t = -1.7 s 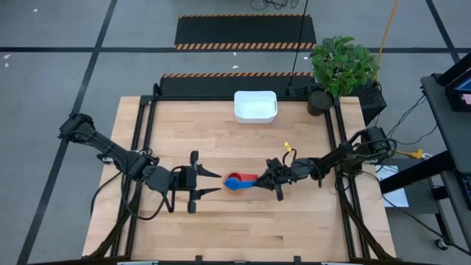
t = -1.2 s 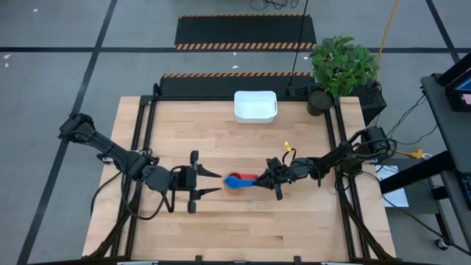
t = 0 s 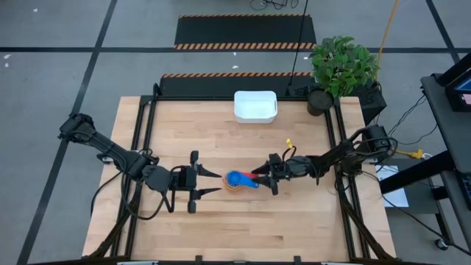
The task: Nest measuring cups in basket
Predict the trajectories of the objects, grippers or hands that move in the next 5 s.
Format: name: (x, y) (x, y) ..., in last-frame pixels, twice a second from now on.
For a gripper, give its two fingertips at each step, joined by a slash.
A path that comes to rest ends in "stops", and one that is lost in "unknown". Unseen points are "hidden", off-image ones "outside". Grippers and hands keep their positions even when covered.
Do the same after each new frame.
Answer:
robot's right gripper: (251, 178)/(251, 172) (251, 186)/(252, 174) (250, 190)/(252, 173) (249, 188)/(251, 170) (250, 190)/(251, 177) (250, 187)/(251, 179) stops

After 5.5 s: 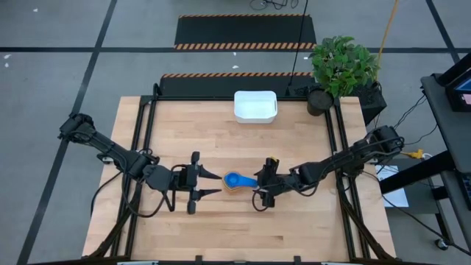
blue measuring cup: (239, 180) (239, 180) (239, 180) (240, 181) (240, 183) (239, 184) (238, 181) (238, 167) (249, 122) (251, 109) (253, 102)
red measuring cup: (238, 181) (238, 181) (238, 181) (239, 182) (239, 183) (238, 184) (238, 182) (238, 168) (248, 122) (251, 110) (252, 104)
yellow measuring cup: (238, 182) (238, 182) (238, 182) (238, 183) (238, 184) (238, 185) (237, 182) (237, 168) (247, 122) (249, 110) (251, 104)
orange measuring cup: (236, 183) (236, 183) (236, 183) (237, 184) (237, 185) (237, 186) (236, 183) (236, 169) (245, 123) (248, 111) (249, 106)
robot's left gripper: (222, 179)/(222, 190) (223, 178)/(222, 190) (222, 178)/(222, 190) (224, 174)/(223, 185) (224, 174)/(224, 185) (224, 174)/(224, 185) (224, 174)/(224, 185) (220, 163)/(221, 174) (209, 129)/(212, 139) (207, 107)/(211, 116) (207, 99)/(211, 107)
robot's right gripper: (253, 189)/(254, 175) (248, 191)/(250, 177) (249, 190)/(250, 179) (251, 187)/(251, 180) (250, 187)/(251, 177) (251, 187)/(251, 180) (248, 184)/(248, 178) (250, 172)/(250, 166) (258, 126)/(258, 120) (265, 99)/(266, 94) (261, 102)/(262, 97)

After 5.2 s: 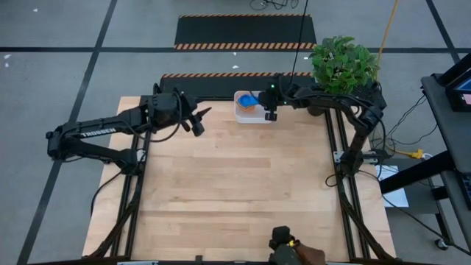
robot's left gripper: (207, 99)/(211, 107) (207, 99)/(211, 108) (207, 99)/(211, 108) (208, 101)/(212, 110) (209, 102)/(213, 110) (213, 114)/(216, 123) (214, 139)/(216, 149) (218, 155)/(218, 166) (216, 138)/(218, 146) (206, 130)/(209, 139) (198, 126)/(201, 135)
robot's right gripper: (261, 104)/(261, 99) (263, 107)/(263, 102) (262, 108)/(263, 101) (262, 107)/(264, 96) (261, 106)/(262, 96) (262, 116)/(264, 109) (268, 137)/(268, 137) (277, 149)/(277, 149) (280, 152)/(280, 152) (284, 146)/(284, 146) (284, 147)/(284, 147)

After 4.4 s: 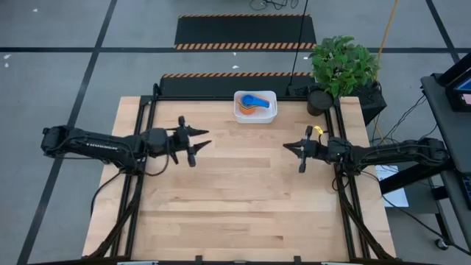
robot's left gripper: (210, 133)/(213, 141) (198, 126)/(201, 135) (199, 131)/(201, 139) (200, 135)/(202, 143) (201, 139)/(202, 147) (200, 137)/(202, 146) (201, 137)/(202, 145) (197, 139)/(198, 143) (195, 147)/(195, 148) (194, 155)/(194, 155) (193, 153)/(193, 154)
robot's right gripper: (283, 146)/(283, 146) (284, 147)/(284, 147) (284, 156)/(284, 156) (288, 171)/(288, 171) (296, 169)/(296, 169) (297, 162)/(297, 162) stops

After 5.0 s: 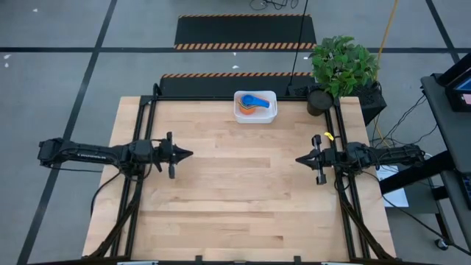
robot's left gripper: (193, 153)/(193, 154) (188, 144)/(188, 145) (186, 148)/(186, 148) (186, 153)/(186, 153) (186, 156)/(186, 157) stops

